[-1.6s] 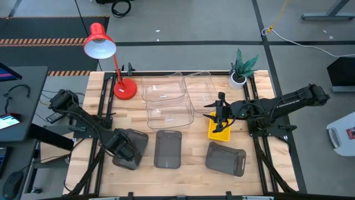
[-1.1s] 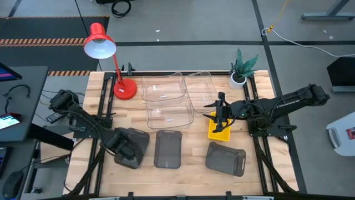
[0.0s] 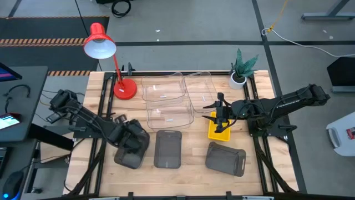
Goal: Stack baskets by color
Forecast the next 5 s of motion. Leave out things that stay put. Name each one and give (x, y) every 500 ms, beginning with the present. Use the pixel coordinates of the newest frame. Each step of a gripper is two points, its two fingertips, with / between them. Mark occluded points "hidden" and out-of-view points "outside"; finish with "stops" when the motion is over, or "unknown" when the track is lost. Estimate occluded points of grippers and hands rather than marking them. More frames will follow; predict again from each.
dark gray basket: (168, 149) (168, 149) (168, 149) (168, 149) (168, 149) (168, 149) (168, 149) (166, 148) (161, 145) (155, 142) (147, 141)
robot's left gripper: (132, 129)/(135, 135) (130, 124)/(132, 130) (119, 123)/(122, 129) (149, 134)/(150, 140) (172, 156)/(172, 163) (172, 168)/(172, 175) (170, 164)/(170, 171) (166, 164)/(166, 170) (165, 170)/(165, 170) (159, 166)/(159, 166) (143, 159)/(143, 160)

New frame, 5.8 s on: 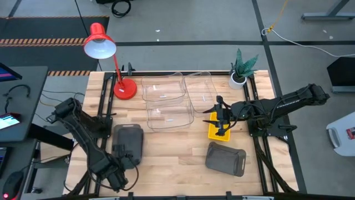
dark gray basket: (226, 159) (226, 159) (226, 159) (226, 159) (226, 159) (226, 159) (210, 154) (194, 149) stops
robot's left gripper: (125, 165)/(125, 166) (125, 164)/(125, 169) (138, 161)/(139, 169) (153, 155)/(153, 161) (166, 151)/(165, 158) (170, 147)/(169, 154) (168, 151)/(167, 158) (162, 152)/(161, 159) (173, 154)/(173, 161) (182, 154)/(180, 164) (180, 151)/(178, 161)
robot's right gripper: (203, 120)/(202, 113) (203, 121)/(203, 113) (204, 126)/(203, 119) (207, 139)/(206, 132) (215, 145)/(214, 138) (212, 148)/(211, 141) (209, 150)/(206, 144) (185, 139)/(184, 132) (202, 141)/(200, 135) (207, 145)/(205, 139) (205, 152)/(203, 145)

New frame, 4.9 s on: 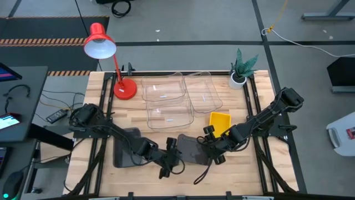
dark gray basket: (194, 150) (195, 150) (196, 151) (197, 151) (197, 151) (197, 151) (195, 151) (191, 149) (177, 154) (162, 144) (146, 144)
robot's left gripper: (181, 154)/(179, 164) (178, 148)/(177, 155) (178, 142)/(178, 149) (184, 154)/(184, 161) (187, 151)/(186, 160) (188, 153)/(186, 161) (185, 153)/(183, 160) (180, 157)/(180, 157) (166, 165)/(166, 165) (150, 153)/(150, 153) (127, 150)/(127, 150)
robot's right gripper: (206, 150)/(204, 144) (203, 162)/(200, 155) (195, 170)/(192, 163) (203, 156)/(200, 150) (208, 153)/(206, 146) (210, 149)/(209, 142) (210, 143)/(209, 136) (209, 144)/(208, 137) (208, 130)/(208, 123) (206, 120)/(207, 113) (208, 115)/(209, 108)

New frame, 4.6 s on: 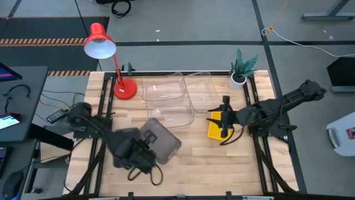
dark gray basket: (128, 147) (128, 147) (128, 147) (126, 148) (125, 149) (127, 152) (128, 154) stops
dark gray basket: (128, 148) (128, 148) (128, 148) (126, 149) (124, 151) (126, 153) (128, 155) stops
dark gray basket: (159, 141) (143, 145) (127, 149) (121, 151) (123, 153) (125, 155) stops
robot's left gripper: (145, 149)/(145, 149) (122, 150)/(122, 150) (106, 147)/(106, 147) (108, 144)/(108, 144) (107, 152)/(107, 152) (111, 155)/(111, 155) (117, 155)/(113, 158) (116, 153)/(110, 162) (108, 155)/(107, 163) (120, 157)/(121, 162) (128, 148)/(130, 152)
robot's right gripper: (206, 119)/(207, 111) (207, 114)/(207, 108) (193, 118)/(194, 112) (186, 125)/(186, 119) (187, 126)/(188, 120) (187, 126)/(188, 120) (187, 127)/(188, 120) (188, 129)/(188, 122) (187, 125)/(187, 118) (184, 123)/(184, 116) (184, 120)/(184, 113)

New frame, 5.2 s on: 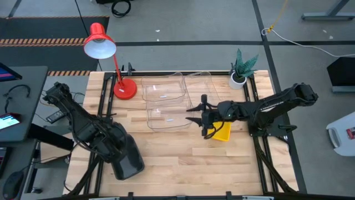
clear plastic basket: (169, 114) (169, 114) (169, 114) (169, 114) (169, 114) (169, 114) (169, 114) (169, 114) (169, 114) (168, 107) (168, 99)
robot's left gripper: (122, 143)/(125, 147) (117, 137)/(123, 144) (115, 135)/(121, 143) (121, 134)/(126, 141) (148, 116)/(152, 123) (159, 118)/(162, 124) (168, 122)/(170, 129) (173, 123)/(175, 130) (173, 125)/(173, 129) (172, 128)/(172, 129) (171, 111)/(171, 111)
robot's right gripper: (186, 118)/(185, 111) (189, 118)/(188, 111) (189, 119)/(188, 113) (189, 120)/(188, 113) (192, 119)/(191, 113) (191, 119)/(190, 113) (192, 110)/(192, 104) (193, 102)/(193, 96) (194, 92)/(195, 86) (195, 93)/(195, 87) (199, 93)/(199, 87)

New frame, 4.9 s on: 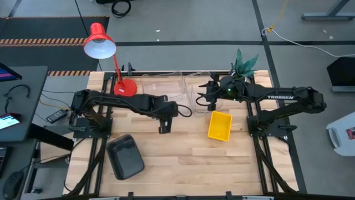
clear plastic basket: (168, 102) (165, 87) (163, 81) (163, 81) (163, 82) (163, 83) (163, 85) (163, 86) stops
robot's left gripper: (171, 116)/(171, 116) (168, 98)/(168, 99) (167, 93)/(167, 93) (167, 95)/(167, 95) (167, 95)/(167, 95) (165, 93)/(165, 94) (167, 95)/(167, 95) (165, 95)/(165, 97) (169, 96)/(169, 102) (191, 99)/(192, 105) (204, 103)/(205, 109)
robot's right gripper: (197, 93)/(198, 87) (203, 98)/(203, 92) (205, 100)/(205, 94) (204, 103)/(204, 97) (204, 105)/(204, 99) (204, 106)/(204, 100) (204, 106)/(204, 100) (204, 108)/(204, 102) (204, 108)/(204, 102) (207, 106)/(208, 100) (214, 100)/(216, 94)

